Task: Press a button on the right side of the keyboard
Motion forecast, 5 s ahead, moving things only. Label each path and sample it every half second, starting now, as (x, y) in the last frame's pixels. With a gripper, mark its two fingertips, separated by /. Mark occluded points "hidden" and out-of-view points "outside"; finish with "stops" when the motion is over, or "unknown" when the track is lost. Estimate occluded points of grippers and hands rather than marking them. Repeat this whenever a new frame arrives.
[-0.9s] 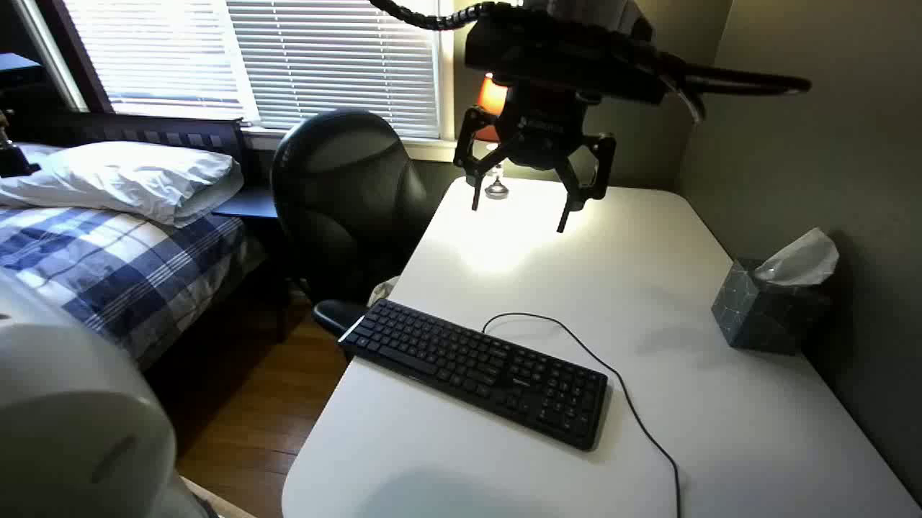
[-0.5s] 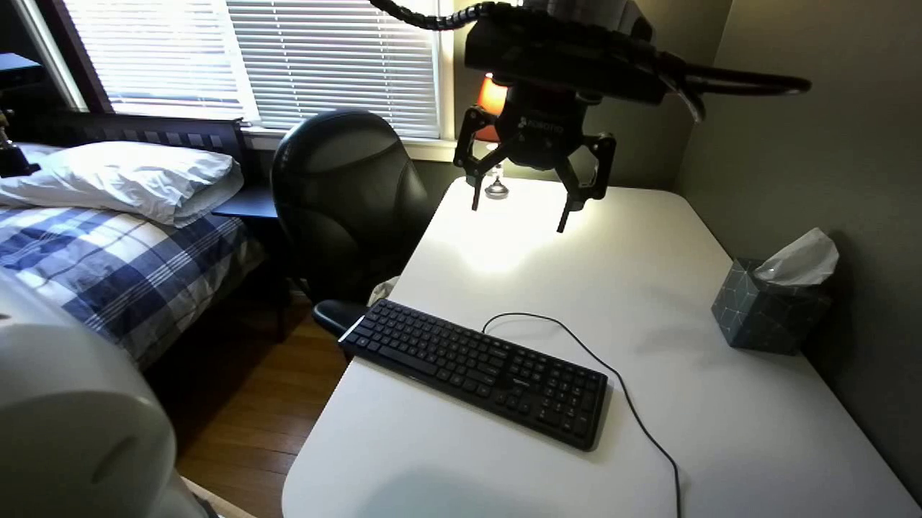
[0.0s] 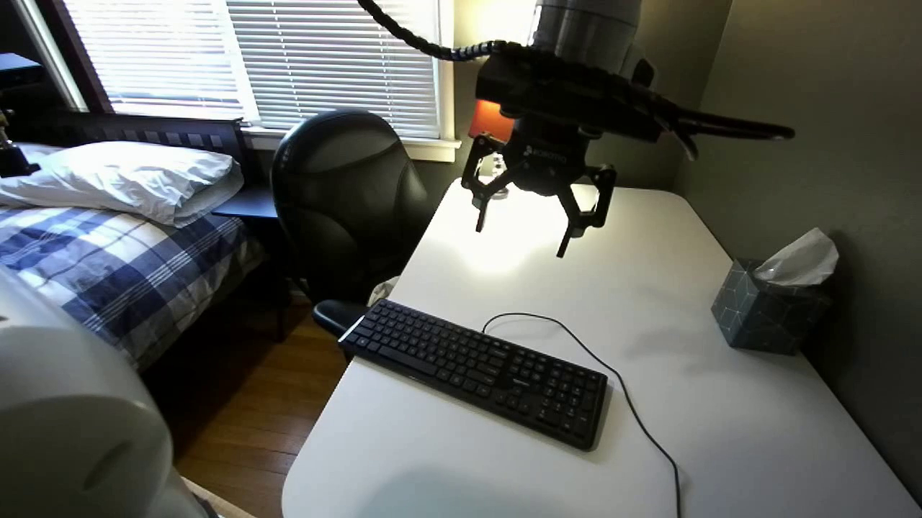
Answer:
gripper: (559, 254)/(485, 233) (564, 300)/(498, 271) (565, 327)/(512, 291) (552, 358)/(506, 320) (533, 369)/(515, 350) (528, 369)/(528, 368) (531, 374)/(531, 373) stops

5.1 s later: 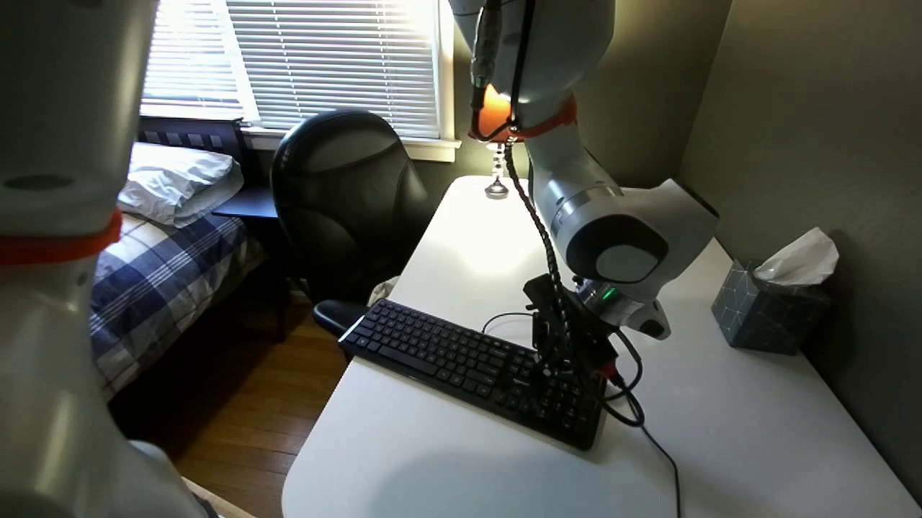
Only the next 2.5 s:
gripper: (535, 377)/(535, 377) (535, 377)/(535, 377) (538, 370)/(538, 370) (547, 368)/(529, 346) (570, 360)/(530, 319) (573, 354)/(530, 314)

